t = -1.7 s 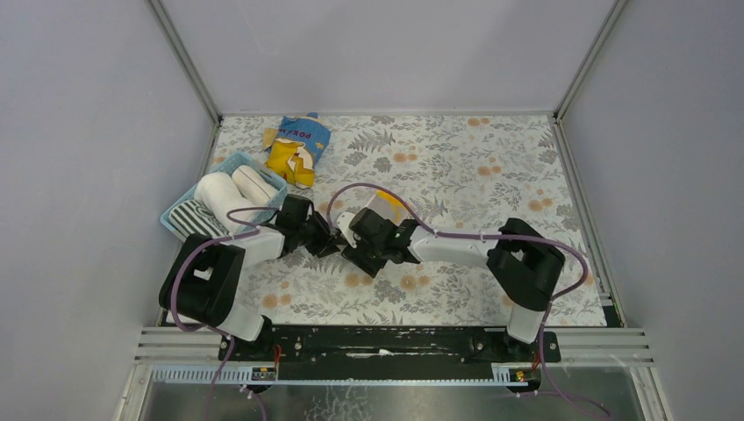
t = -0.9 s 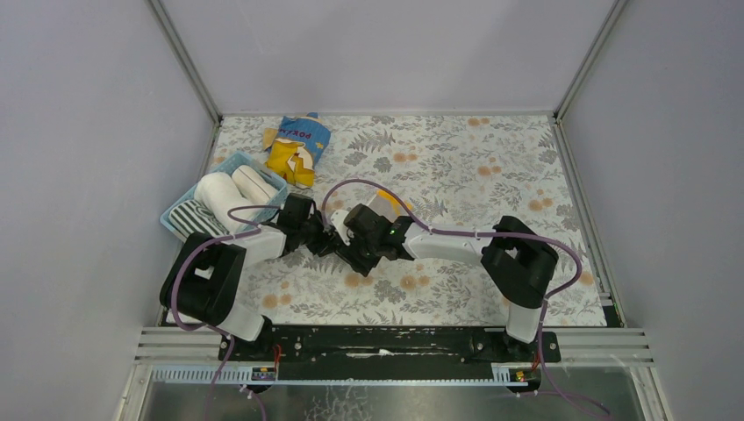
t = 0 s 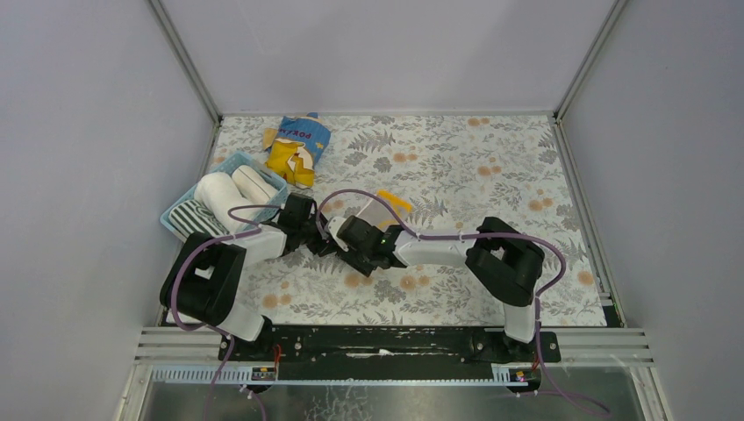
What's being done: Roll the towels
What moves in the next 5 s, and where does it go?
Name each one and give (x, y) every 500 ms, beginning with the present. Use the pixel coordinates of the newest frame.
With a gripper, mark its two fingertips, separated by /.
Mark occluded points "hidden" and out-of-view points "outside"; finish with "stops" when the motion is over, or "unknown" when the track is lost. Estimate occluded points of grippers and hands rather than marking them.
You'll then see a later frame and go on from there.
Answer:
grey towel with yellow trim: (372, 223) (362, 238) (353, 252) (360, 249) (361, 248) (366, 244) (369, 241) (367, 240) (367, 241) (356, 248) (361, 248)
robot's left gripper: (342, 247)/(347, 242) (335, 251)/(341, 246) (311, 261)/(326, 249) (319, 269)/(334, 256) (332, 261)/(338, 256) (335, 255)/(336, 254) (335, 255)/(336, 254) (335, 255)/(336, 254) (328, 255)/(336, 249) (309, 251)/(329, 237) (318, 262)/(339, 247)
robot's right gripper: (361, 266)/(369, 254) (362, 260)/(363, 260) (350, 282)/(350, 281) (353, 278)/(353, 278) (355, 277)/(356, 277) (356, 266)/(367, 259) (347, 284)/(358, 265) (347, 283)/(355, 268) (348, 277)/(349, 275) (352, 275)/(353, 274) (357, 272)/(358, 273)

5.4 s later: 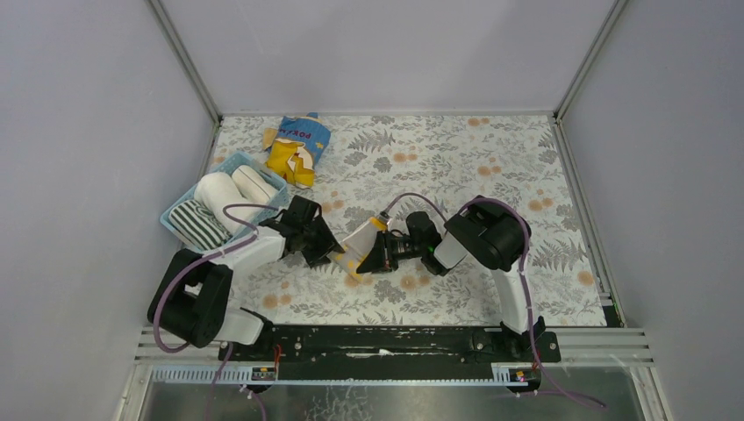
robot's left gripper: (332, 260)/(343, 252) (338, 256)/(346, 250) (340, 255)/(349, 248) (340, 254)/(349, 248) (336, 255)/(348, 247) (318, 255)/(340, 239) (322, 270)/(342, 255) (334, 269)/(348, 259) (338, 265)/(351, 256) stops
robot's right gripper: (358, 272)/(359, 272) (359, 262)/(370, 260) (347, 273)/(361, 256) (354, 279)/(365, 263) (360, 271)/(362, 268) (353, 281)/(355, 280) (358, 280)/(359, 280) (358, 279)/(361, 280) (349, 274)/(366, 265) (351, 288)/(365, 272) (361, 281)/(367, 274)

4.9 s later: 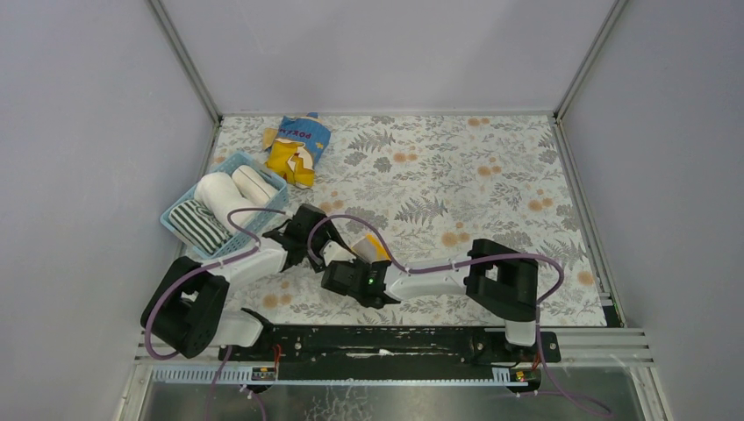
grey towel with yellow trim: (364, 256) (350, 260) (360, 260) (361, 259) (361, 259) (360, 260) (360, 262) (359, 265) (358, 265) (354, 257) (326, 219)
robot's left gripper: (338, 264)/(352, 254) (319, 264)/(340, 248) (328, 272)/(346, 259) (336, 266)/(352, 255) (338, 266)/(353, 254) (339, 266)/(355, 254) (332, 266)/(353, 250) (339, 277)/(357, 259) (352, 270)/(363, 257) (356, 265)/(361, 260) (322, 210)/(327, 205)
robot's right gripper: (361, 282)/(368, 273) (355, 280)/(360, 276) (355, 278)/(358, 278) (356, 272)/(372, 268) (350, 282)/(368, 265) (363, 279)/(370, 270) (358, 275)/(364, 270) (357, 275)/(361, 273) (355, 275)/(359, 275) (356, 273)/(364, 272) (376, 253)/(397, 241)

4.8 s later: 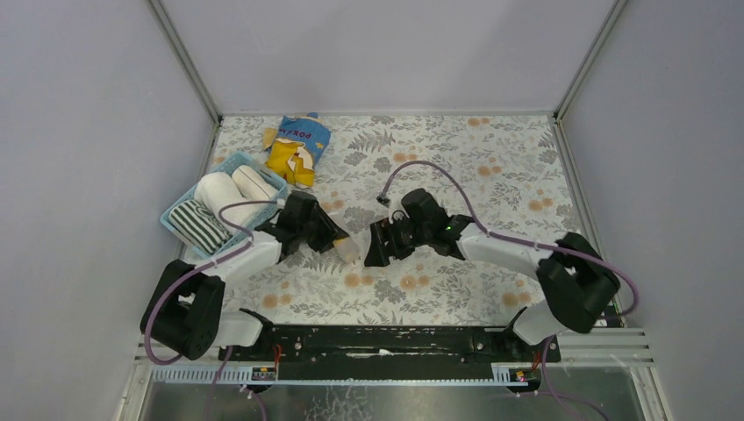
grey towel with yellow trim: (348, 249) (296, 195) (261, 188) (256, 192) (255, 193) (251, 192) (249, 190) (249, 189) (248, 186) stops
robot's left gripper: (343, 241)/(348, 236) (284, 171)/(288, 165) (256, 187)/(260, 182) (247, 194)/(252, 189) (244, 198)/(255, 187) (236, 197)/(252, 182) (228, 194)/(245, 177) (225, 196)/(246, 175) (241, 204)/(274, 189) (228, 222)/(262, 208) (235, 221)/(267, 207)
robot's right gripper: (365, 263)/(382, 256) (388, 248)/(412, 233) (395, 247)/(420, 230) (397, 249)/(421, 232) (398, 248)/(423, 231) (400, 247)/(425, 231) (402, 246)/(428, 229) (419, 228)/(451, 214) (474, 206)/(515, 206) (503, 209)/(544, 214) (504, 210)/(546, 215)

